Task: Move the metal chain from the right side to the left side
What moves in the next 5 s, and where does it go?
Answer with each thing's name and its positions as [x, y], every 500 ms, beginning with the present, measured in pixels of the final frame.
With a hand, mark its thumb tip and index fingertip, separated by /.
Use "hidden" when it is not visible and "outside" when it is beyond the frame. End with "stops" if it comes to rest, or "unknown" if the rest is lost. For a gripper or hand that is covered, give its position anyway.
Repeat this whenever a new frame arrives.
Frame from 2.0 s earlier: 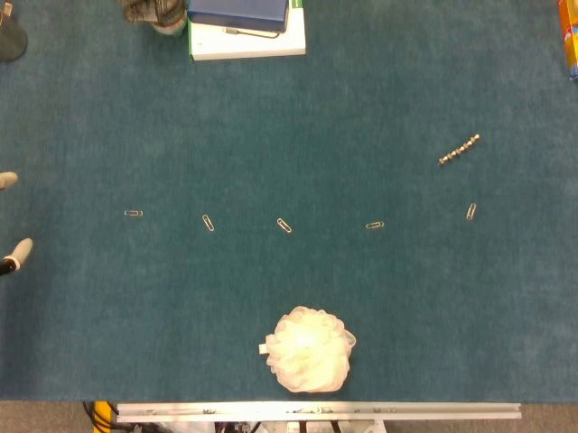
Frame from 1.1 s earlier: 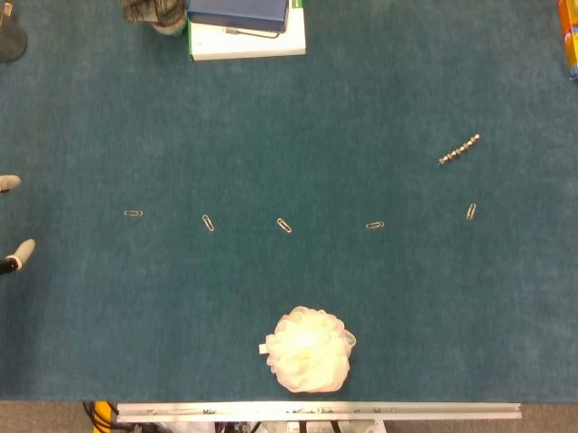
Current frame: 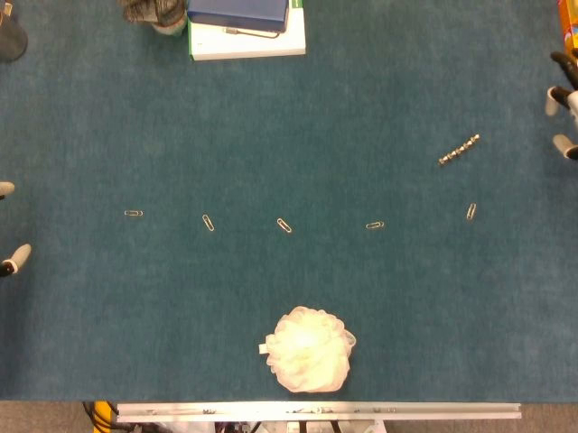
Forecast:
beaded metal chain: [459, 150] [459, 150] [459, 150] [459, 150] [459, 150] [459, 150] [459, 150] [459, 150] [460, 151] [479, 167] [500, 195]
left robot hand: [29, 246]/[13, 187] [27, 249]/[13, 193] [28, 252]/[13, 197] [26, 254]/[11, 200] [23, 256]/[8, 201] [21, 257]/[6, 203] [20, 258]/[5, 204] [21, 258]/[6, 204] [22, 258]/[7, 204] [28, 259]/[12, 204] [31, 263]/[15, 209]
right robot hand: [556, 137]/[550, 114] [526, 138]/[518, 115] [500, 144]/[492, 126] [484, 145]/[477, 128] [477, 143]/[471, 131] [472, 145]/[466, 136] [470, 146]/[464, 137] [471, 146]/[466, 138] [474, 147]/[470, 140] [492, 162]/[488, 155] [513, 192]/[510, 184]

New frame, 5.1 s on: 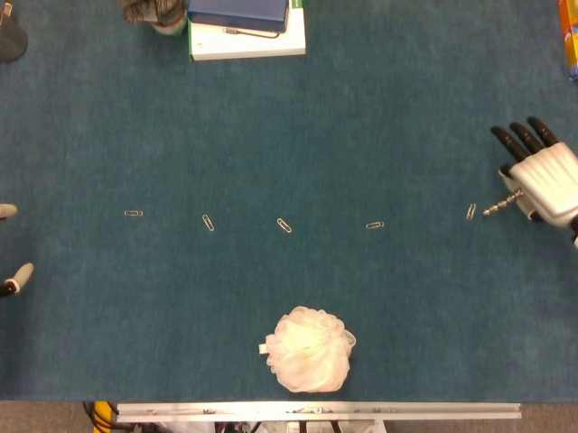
beaded metal chain: [505, 201] [486, 202] [445, 204] [407, 206] [384, 195] [349, 170] [294, 159] [290, 165] [305, 170] stops
silver paper clip: [471, 211] [463, 211] [424, 213] [387, 216] [365, 205] [331, 180] [275, 169] [269, 171] [282, 178] stops
silver paper clip: [375, 226] [375, 226] [375, 226] [374, 223] [358, 208] [323, 182] [267, 171] [263, 175] [275, 179] stops
left robot hand: [32, 264]/[15, 210] [26, 268]/[10, 214] [21, 269]/[5, 215] [16, 272]/[1, 217] [12, 273]/[0, 217] [8, 271]/[0, 215] [4, 270]/[0, 214] [5, 270]/[0, 213] [33, 258]/[26, 201] [96, 235]/[92, 178] [169, 224]/[178, 170]
right robot hand: [517, 198]/[514, 190] [498, 199]/[494, 193] [455, 201]/[451, 194] [416, 203]/[411, 197] [392, 193]/[387, 187] [356, 168]/[350, 161] [299, 157]/[294, 151] [313, 157]/[283, 119] [386, 153]/[338, 80] [497, 144]/[468, 59] [553, 159]/[534, 72]

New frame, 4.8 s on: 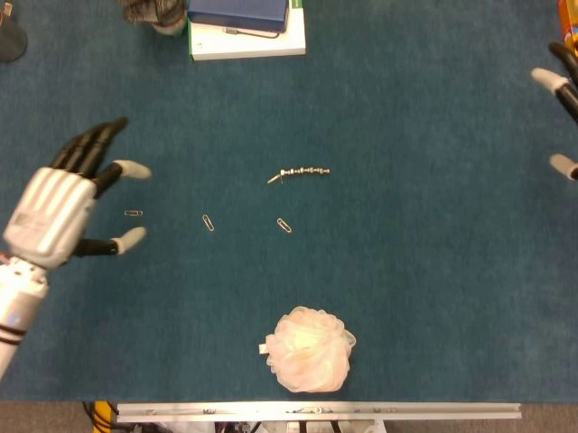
left robot hand: [144, 230]/[149, 174] [207, 216]/[221, 164] [238, 198]/[252, 158] [265, 190]/[276, 159] [291, 191]/[298, 164] [299, 183]/[306, 159] [308, 177]/[311, 156] [316, 177]/[314, 163] stops

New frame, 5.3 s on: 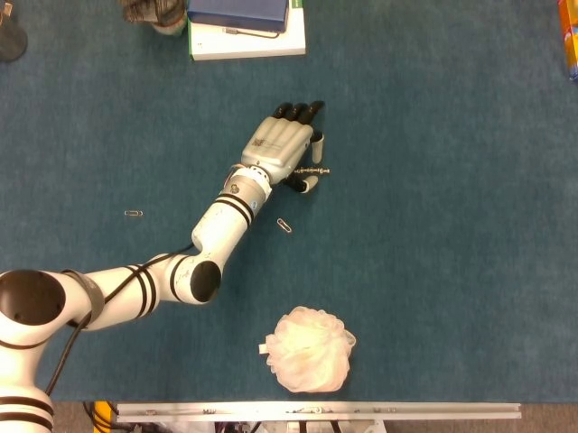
beaded metal chain: [305, 170] [305, 170] [305, 170] [305, 170] [305, 170] [306, 172] [306, 172] [306, 172] [306, 173] [296, 177] [278, 184]
silver paper clip: hidden hidden hidden hidden hidden hidden hidden hidden [283, 187] hidden [245, 207]
left robot hand: [316, 178]/[317, 161] [316, 177]/[315, 162] [314, 177]/[312, 164] [314, 177]/[312, 166] [313, 176]/[312, 166] [313, 176]/[309, 168] [314, 176]/[309, 168] [312, 176]/[309, 168] [312, 175]/[307, 170] [302, 179]/[297, 173] [284, 186]/[279, 180]

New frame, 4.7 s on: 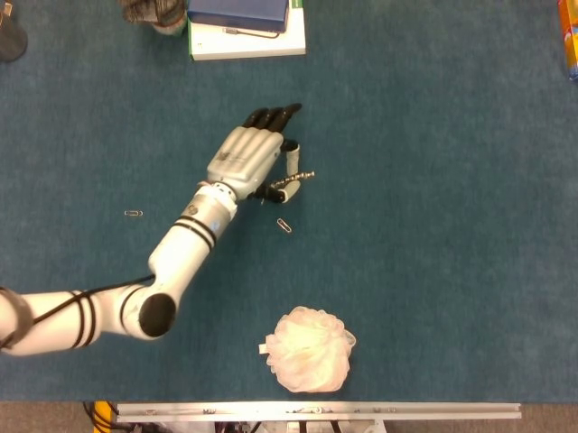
beaded metal chain: [292, 179] [271, 186] [254, 196] [239, 202] [231, 203] [231, 204] [232, 203] [227, 198] [218, 187] [179, 153] [140, 147]
silver paper clip: hidden [245, 207] [230, 216] [216, 223] [209, 225] [210, 227] [210, 225] [208, 222] [200, 212] [161, 180] [120, 150]
silver paper clip: [264, 198] hidden hidden hidden hidden hidden hidden hidden hidden hidden [97, 138]
left robot hand: [297, 181]/[293, 175] [278, 189]/[272, 183] [261, 198]/[255, 192] [245, 205]/[239, 198] [238, 205]/[231, 199] [238, 206]/[231, 200] [239, 205]/[232, 200] [235, 201]/[229, 195] [226, 189]/[220, 183] [185, 157]/[178, 150] [124, 146]/[112, 101]

